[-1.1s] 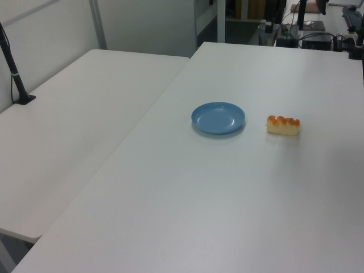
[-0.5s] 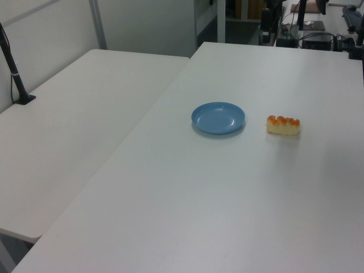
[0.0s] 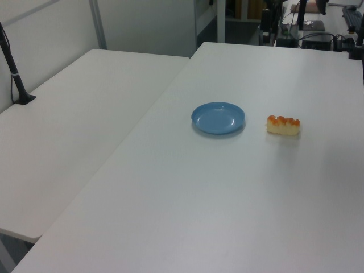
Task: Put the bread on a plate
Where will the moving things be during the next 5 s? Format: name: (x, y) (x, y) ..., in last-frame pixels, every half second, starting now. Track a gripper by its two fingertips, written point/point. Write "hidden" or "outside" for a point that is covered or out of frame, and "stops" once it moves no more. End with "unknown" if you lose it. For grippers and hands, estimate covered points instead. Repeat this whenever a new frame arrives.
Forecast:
bread roll: (283, 126) (283, 126) (283, 126) (282, 125) (281, 124) (265, 107) (238, 99) (219, 108) (214, 117) stops
gripper: (274, 34)/(266, 43) (269, 60)/(265, 71) (273, 94)/(272, 109) (284, 113)/(286, 129) (286, 120)/(288, 134) (270, 109)/(270, 115) (239, 94)/(238, 100) (221, 113)/(219, 120) (219, 102)/(214, 117) (248, 55)/(240, 67) (269, 37)/(262, 48)

